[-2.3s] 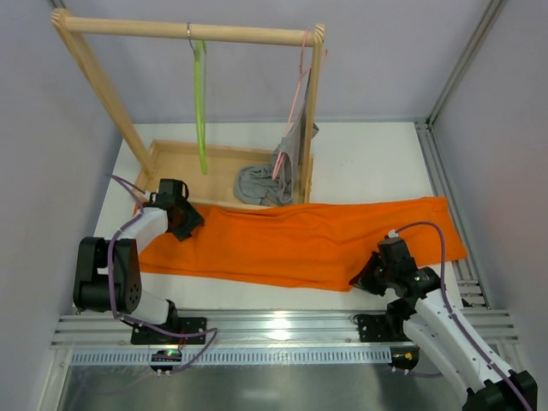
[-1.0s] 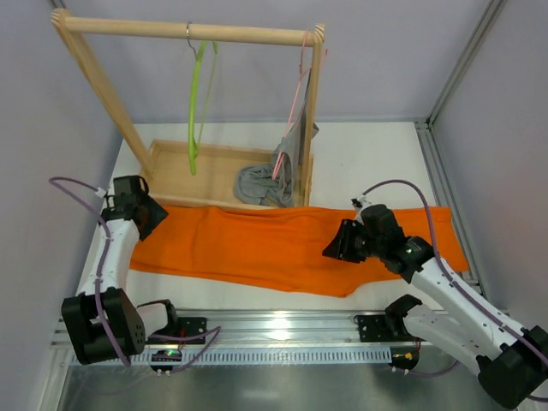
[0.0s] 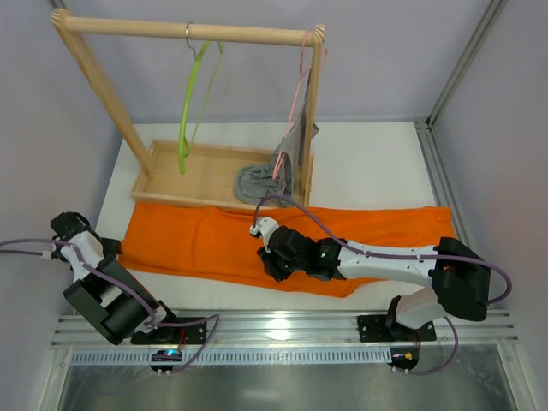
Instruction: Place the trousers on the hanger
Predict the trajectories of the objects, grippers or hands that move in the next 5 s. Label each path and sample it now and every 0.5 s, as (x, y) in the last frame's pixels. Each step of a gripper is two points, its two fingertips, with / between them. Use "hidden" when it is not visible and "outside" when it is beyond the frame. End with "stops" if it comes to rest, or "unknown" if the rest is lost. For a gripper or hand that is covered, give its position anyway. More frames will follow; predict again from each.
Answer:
robot's left gripper: (115, 270)/(119, 255) (122, 265)/(124, 254) (127, 262)/(128, 254) (127, 259)/(129, 251) (129, 255)/(129, 252) (129, 253)/(129, 253) (127, 252)/(127, 252) (121, 250)/(121, 250) (126, 250)/(127, 245) (128, 254)/(130, 247) (134, 253)/(137, 246)

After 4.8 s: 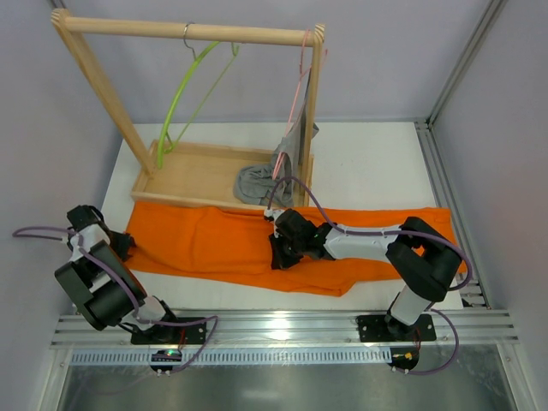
robot's left gripper: (132, 254)/(134, 248) (135, 253)/(138, 245) (135, 252)/(138, 246) (135, 252)/(138, 245) (135, 252)/(138, 245) (129, 247)/(129, 247) (125, 247)/(128, 242) (133, 249)/(137, 242) (139, 246)/(143, 238) (126, 228)/(132, 217) (119, 242)/(126, 230)
robot's right gripper: (273, 267)/(273, 267) (272, 267)/(275, 264) (275, 272)/(276, 271) (275, 276)/(277, 274) (275, 273)/(275, 273) (275, 274)/(275, 274) (280, 275)/(280, 275) (279, 272)/(279, 272) (281, 273)/(281, 273) (284, 271)/(284, 271) (283, 269)/(283, 269)

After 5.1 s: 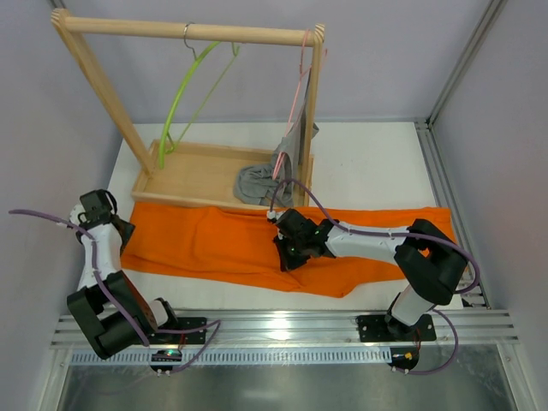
robot's left gripper: (122, 249)/(128, 237) (136, 244)/(138, 241) (144, 235)/(147, 229) (126, 224)/(132, 215) (123, 247)/(129, 237) (135, 257)/(135, 255) (121, 244)/(121, 244) (121, 253)/(123, 251) (107, 251)/(117, 240) (117, 245)/(127, 231) (137, 237)/(145, 225)
robot's right gripper: (283, 269)/(283, 269) (282, 266)/(282, 266) (282, 262)/(282, 262) (282, 259)/(282, 259) (280, 255)/(280, 255) (281, 258)/(281, 258) (279, 266)/(279, 266) (277, 282)/(277, 282) (276, 266)/(276, 266) (293, 229)/(300, 228) (302, 235)/(310, 234)

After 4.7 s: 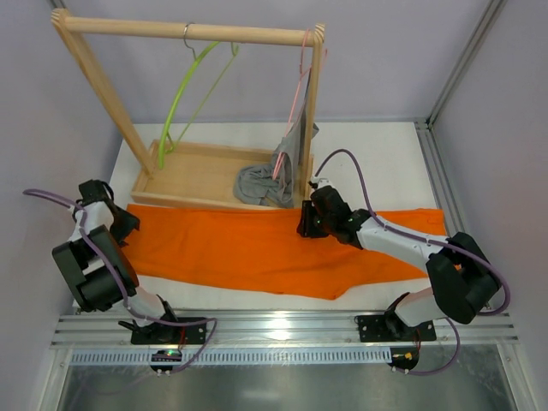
robot's left gripper: (129, 242)/(137, 230) (139, 226)/(147, 215) (136, 221)/(144, 211) (127, 219)/(133, 211) (128, 215)/(133, 208) (134, 217)/(136, 215) (135, 207)/(135, 207) (136, 203)/(136, 203) (137, 201)/(137, 201) (122, 203)/(128, 196) (121, 249)/(122, 247)

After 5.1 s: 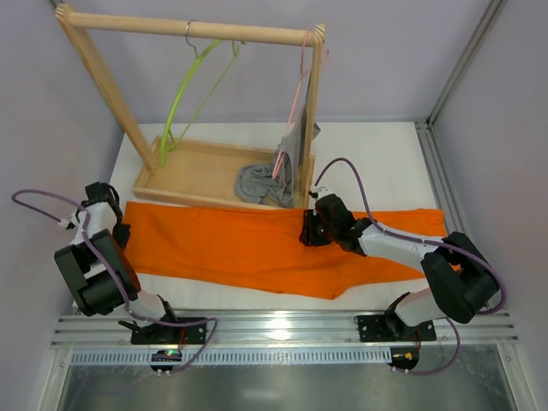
robot's left gripper: (121, 251)/(122, 249) (112, 253)/(112, 252) (117, 264)/(119, 261) (118, 264)/(120, 262) (116, 263)/(118, 259) (115, 259)/(118, 255) (117, 257)/(118, 255) (117, 256)/(117, 256) (108, 256)/(108, 256) (111, 270)/(118, 260) (119, 264)/(120, 261)

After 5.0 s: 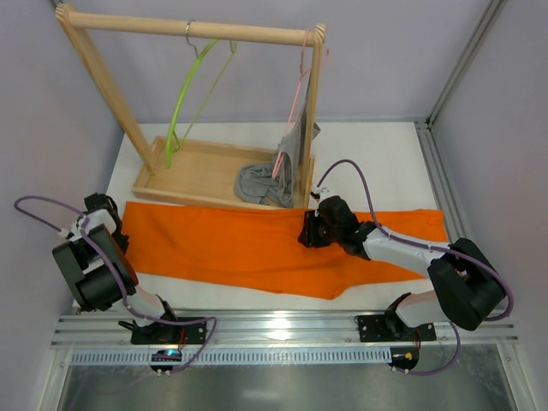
robot's left gripper: (119, 264)/(120, 261) (111, 255)/(111, 255) (118, 241)/(118, 241) (112, 234)/(112, 234) (113, 265)/(118, 254) (115, 274)/(124, 256) (122, 258)/(122, 258) (125, 254)/(125, 254) (131, 248)/(131, 248) stops
robot's right gripper: (299, 239)/(306, 238) (325, 230)/(336, 233) (369, 251)/(378, 260) (390, 260)/(398, 270) (392, 243)/(399, 253) (389, 220)/(398, 230) (398, 214)/(412, 233) (398, 194)/(408, 208) (409, 205)/(418, 217) (408, 215)/(415, 223) (420, 207)/(420, 207)

